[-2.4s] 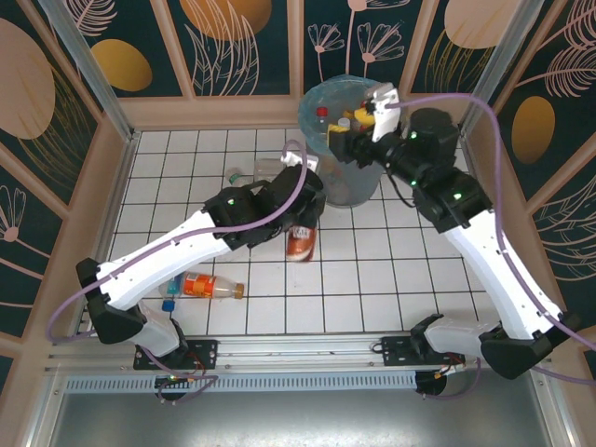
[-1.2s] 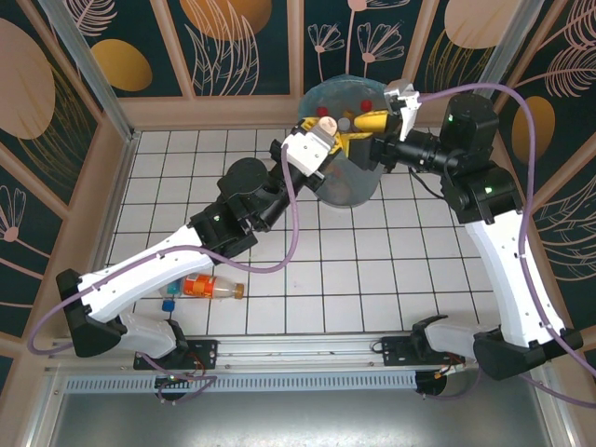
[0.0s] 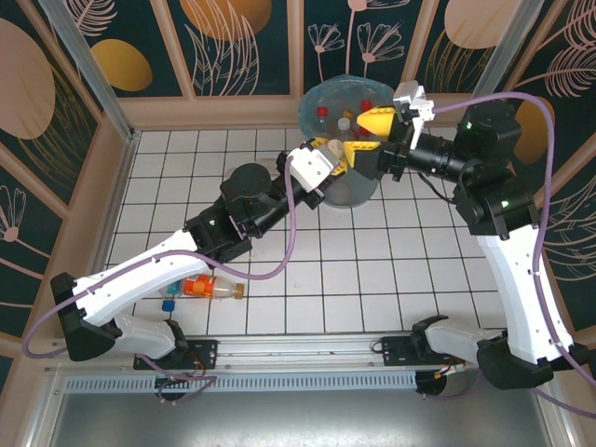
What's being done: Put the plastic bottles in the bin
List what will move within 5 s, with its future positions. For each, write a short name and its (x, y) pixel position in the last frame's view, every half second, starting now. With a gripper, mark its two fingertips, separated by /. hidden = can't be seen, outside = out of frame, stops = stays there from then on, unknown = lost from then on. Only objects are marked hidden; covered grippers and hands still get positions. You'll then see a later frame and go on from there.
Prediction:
brown-label bottle with beige cap: (322, 168) (324, 169) (330, 148) (338, 121) (363, 129) (358, 145) (354, 148) (350, 150) (348, 152) hidden (347, 150)
robot's left gripper: (331, 144)/(342, 156) (335, 147)/(346, 159) (333, 146)/(343, 158) (283, 123)/(326, 154) (253, 139)/(298, 164) (252, 145)/(295, 168) (240, 151)/(285, 172) (217, 167)/(262, 172) (198, 208)/(237, 197) (218, 250)/(253, 240) (203, 268)/(229, 250)
robot's right gripper: (345, 145)/(358, 121) (333, 154)/(343, 132) (328, 150)/(331, 144) (347, 91)/(353, 87) (360, 97)/(367, 96) (352, 134)/(359, 133) (350, 140)/(356, 138) (344, 140)/(358, 135) (344, 114)/(368, 105) (276, 158)/(296, 145) (264, 228)/(277, 217)

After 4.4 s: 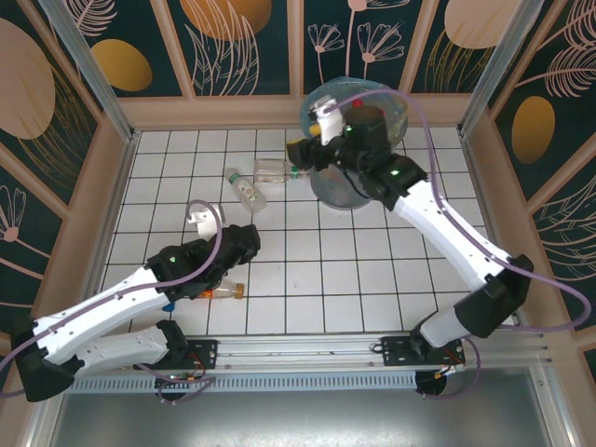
orange-label bottle with gold cap: (212, 287) (212, 287) (213, 287) (213, 288) (219, 273) (227, 248) (269, 187) (359, 72) (361, 99) (362, 128) (362, 135)
robot's left gripper: (212, 240)/(248, 230) (213, 268)/(241, 253) (181, 262)/(210, 243) (150, 261)/(178, 238) (143, 262)/(172, 239) (137, 256)/(167, 233) (156, 207)/(193, 190) (236, 170)/(276, 166) (254, 173)/(292, 171) (252, 173)/(291, 171) (246, 173)/(285, 170)
robot's right gripper: (290, 143)/(311, 130) (262, 209)/(276, 198) (243, 283)/(249, 263) (211, 295)/(217, 270) (201, 298)/(207, 276) (210, 293)/(214, 276) (240, 175)/(252, 158) (342, 69)/(362, 62) (346, 97)/(363, 91) (350, 102)/(370, 94) (350, 106)/(366, 99)

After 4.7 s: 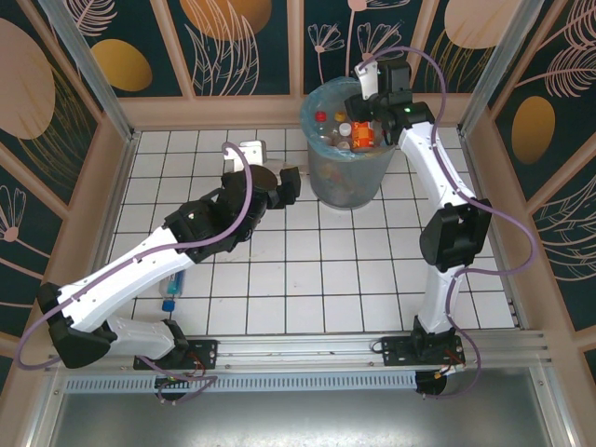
round clear bottle with green neck: hidden hidden hidden (246, 190) (241, 187) (230, 186) (228, 183) stops
robot's left gripper: (250, 172)/(289, 169) (237, 175)/(277, 170) (190, 203)/(229, 191) (182, 236)/(219, 221) (179, 239)/(215, 223) (177, 238)/(213, 222) (176, 238)/(212, 222) (174, 238)/(209, 221) (170, 237)/(206, 220) stops
robot's right gripper: (351, 103)/(368, 96) (340, 96)/(359, 89) (260, 134)/(281, 120) (241, 199)/(261, 187) (239, 207)/(259, 194) (237, 204)/(258, 193) (230, 199)/(252, 190) (223, 199)/(246, 190) (223, 202)/(249, 194) (213, 180)/(240, 173) (211, 177)/(239, 171)

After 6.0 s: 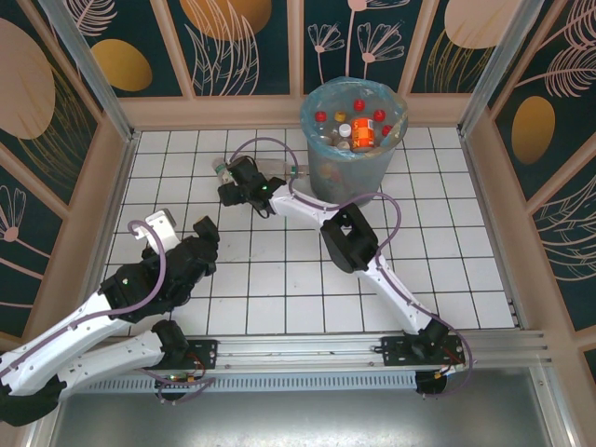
round clear bottle with green neck: (230, 182) (225, 166) (269, 111) (336, 83) (341, 125) (333, 135) stops
robot's left gripper: (167, 238)/(202, 220) (168, 237)/(202, 220) (171, 204)/(209, 189) (264, 174)/(302, 176) (265, 177)/(303, 177) (256, 179)/(294, 178) (250, 184)/(288, 183) (206, 216)/(246, 208) (150, 264)/(186, 247) (162, 272)/(195, 259) (173, 268)/(198, 257)
robot's right gripper: (226, 192)/(246, 184) (224, 187)/(240, 180) (240, 121)/(259, 112) (357, 91)/(377, 88) (345, 124)/(369, 121) (330, 124)/(345, 121) (323, 128)/(337, 125) (294, 124)/(315, 117) (275, 163)/(294, 153) (281, 172)/(299, 160) (281, 174)/(299, 162)

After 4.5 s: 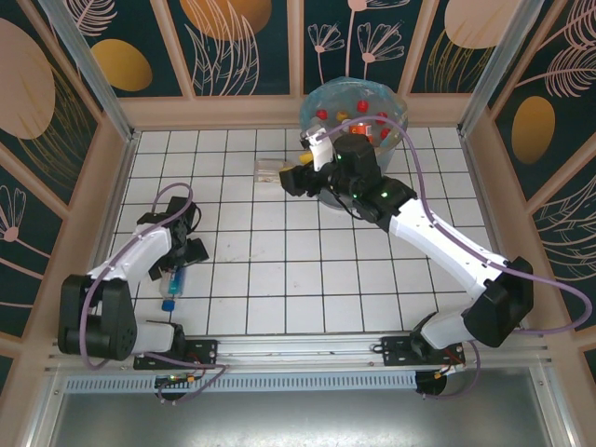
blue-label bottle with blue cap: (172, 278) (179, 283) (185, 287) (191, 290) (196, 292) (201, 290) (203, 255) (226, 166) (263, 138) (301, 127) (340, 116)
robot's left gripper: (162, 272)/(195, 259) (173, 268)/(198, 257) (177, 275)/(205, 261) (179, 279)/(209, 265) (188, 280)/(214, 270) (193, 276)/(212, 266) (193, 245)/(211, 235) (203, 137)/(219, 125) (295, 75)/(310, 66) (317, 78)/(339, 64) (313, 83)/(335, 69)
robot's right gripper: (281, 172)/(299, 160) (281, 174)/(299, 162) (281, 175)/(299, 162) (280, 175)/(298, 163) (280, 177)/(297, 166) (280, 180)/(298, 168) (283, 178)/(301, 166) (326, 151)/(347, 142) (364, 147)/(387, 140) (364, 153)/(385, 147) (360, 153)/(381, 147)

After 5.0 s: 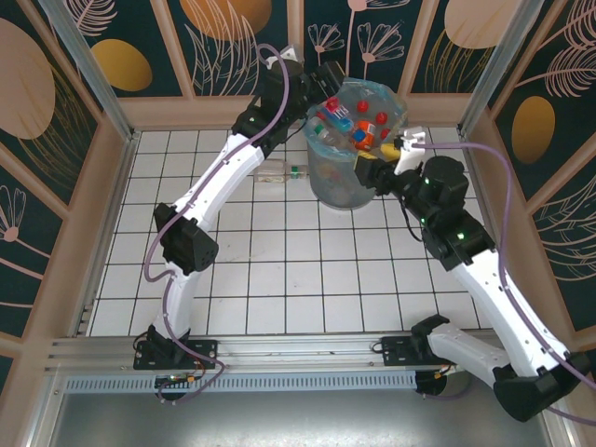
square clear bottle with green neck: (278, 170) (278, 170) (278, 170) (278, 170) (278, 170) (278, 170) (278, 171) (273, 177) (267, 185) (260, 193) (252, 201)
robot's left gripper: (313, 83)/(335, 69) (270, 108)/(297, 98) (224, 146)/(254, 136) (198, 153)/(230, 143) (163, 205)/(196, 193) (152, 229)/(187, 215) (159, 230)/(195, 218) stops
robot's right gripper: (360, 153)/(382, 147) (336, 123)/(350, 121) (329, 113)/(338, 111) (314, 102)/(336, 97) (239, 148)/(261, 130) (250, 177)/(273, 161) (259, 174)/(285, 161) (252, 179)/(276, 167) (242, 196)/(265, 180) (246, 199)/(267, 179) (244, 207)/(259, 190)

